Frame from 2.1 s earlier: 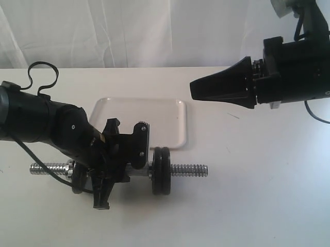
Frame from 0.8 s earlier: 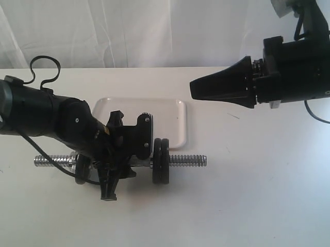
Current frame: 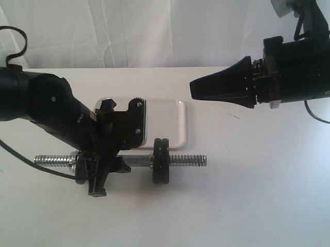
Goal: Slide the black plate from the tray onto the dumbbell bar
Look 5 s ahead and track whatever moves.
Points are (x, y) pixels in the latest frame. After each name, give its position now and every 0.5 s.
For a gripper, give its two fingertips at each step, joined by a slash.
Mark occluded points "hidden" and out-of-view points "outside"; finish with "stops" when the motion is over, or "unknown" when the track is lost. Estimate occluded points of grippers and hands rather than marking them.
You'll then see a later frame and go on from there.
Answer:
robot's left gripper: (130, 146)/(131, 171) (80, 152)/(81, 154) (69, 137)/(70, 139) outside outside outside outside outside outside outside outside
robot's right gripper: (187, 92)/(187, 92) (192, 94)/(192, 94) (203, 103)/(203, 103) stops

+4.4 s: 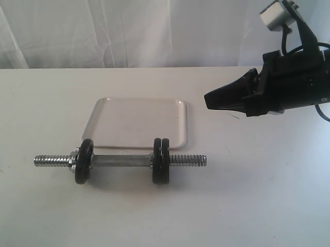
robot's right gripper: (204, 103)/(204, 103) (204, 103)/(204, 103) (204, 103)/(204, 103) (228, 49)/(229, 49) outside outside (320, 185)/(320, 185) (325, 179)/(325, 179) (323, 204)/(323, 204) stops

